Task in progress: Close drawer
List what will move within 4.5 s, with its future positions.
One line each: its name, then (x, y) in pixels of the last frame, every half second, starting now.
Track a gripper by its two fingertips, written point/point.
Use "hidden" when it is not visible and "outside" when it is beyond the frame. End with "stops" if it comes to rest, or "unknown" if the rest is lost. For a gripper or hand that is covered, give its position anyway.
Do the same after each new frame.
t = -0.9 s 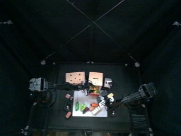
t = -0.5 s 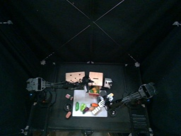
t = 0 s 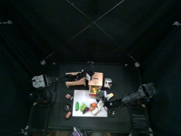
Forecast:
red drawer with toy food: (94, 90) (94, 90) (94, 90) (95, 87) (95, 84) (95, 82) stops
robot's left gripper: (94, 72)/(96, 73) (97, 69)/(98, 70) (96, 70)/(97, 71) (96, 70)/(97, 71) (96, 70)/(97, 71) (96, 70)/(97, 71) (96, 68)/(97, 69) (96, 64)/(97, 65) (91, 67)/(93, 68) (91, 76)/(92, 78)
robot's right gripper: (95, 100)/(99, 96) (94, 99)/(96, 96) (93, 96)/(94, 95) (94, 92)/(95, 92) (94, 88)/(95, 88) (94, 86)/(94, 85) (93, 85)/(94, 85) (91, 88)/(92, 87) (93, 94)/(94, 93) (94, 94)/(95, 94)

